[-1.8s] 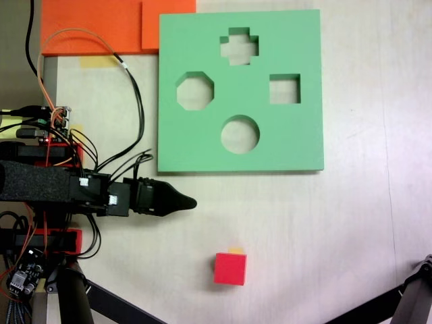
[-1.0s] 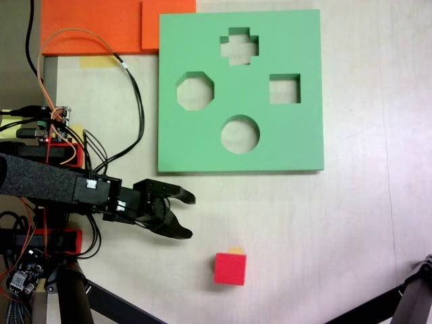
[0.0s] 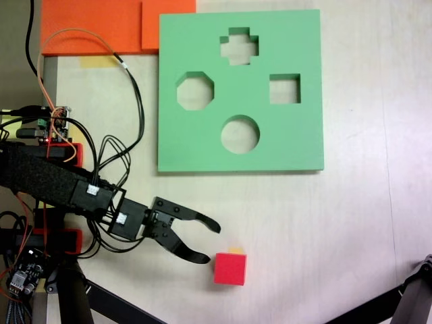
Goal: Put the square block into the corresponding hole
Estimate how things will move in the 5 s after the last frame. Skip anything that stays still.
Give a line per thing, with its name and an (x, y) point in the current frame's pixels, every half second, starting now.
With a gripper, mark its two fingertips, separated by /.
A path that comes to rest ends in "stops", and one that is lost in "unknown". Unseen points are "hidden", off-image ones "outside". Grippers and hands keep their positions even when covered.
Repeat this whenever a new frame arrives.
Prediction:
red square block: (230, 269) (230, 269) (230, 269) (230, 269) (230, 269) (230, 269) (230, 270) (228, 261) (224, 218) (234, 150) (251, 103)
black robot gripper: (219, 230)/(209, 261) (213, 214)/(199, 261) (202, 222)/(197, 269) (210, 232)/(206, 277) (218, 242)/(215, 285) (223, 249)/(220, 288) (227, 251)/(223, 286) (227, 240)/(223, 278) (220, 197)/(219, 236) (230, 131)/(230, 170) (248, 85)/(249, 122)

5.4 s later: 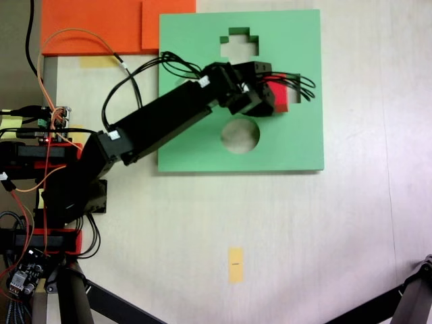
red square block: (271, 93) (277, 80) (279, 81) (280, 82) (283, 82) (286, 82) stops
black robot gripper: (269, 74)/(269, 111) (274, 63)/(276, 99) (275, 63)/(277, 100) (277, 64)/(279, 101) (280, 64)/(282, 101) (282, 64)/(286, 101) (284, 64)/(288, 101) (286, 65)/(291, 102) (285, 65)/(289, 109) (276, 114)/(291, 161) (263, 158)/(285, 203)

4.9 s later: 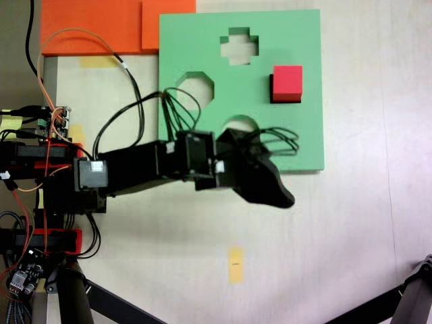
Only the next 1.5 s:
black robot gripper: (269, 154)/(292, 203) (241, 173)/(255, 204) (213, 192)/(218, 205) (196, 204)/(196, 206)

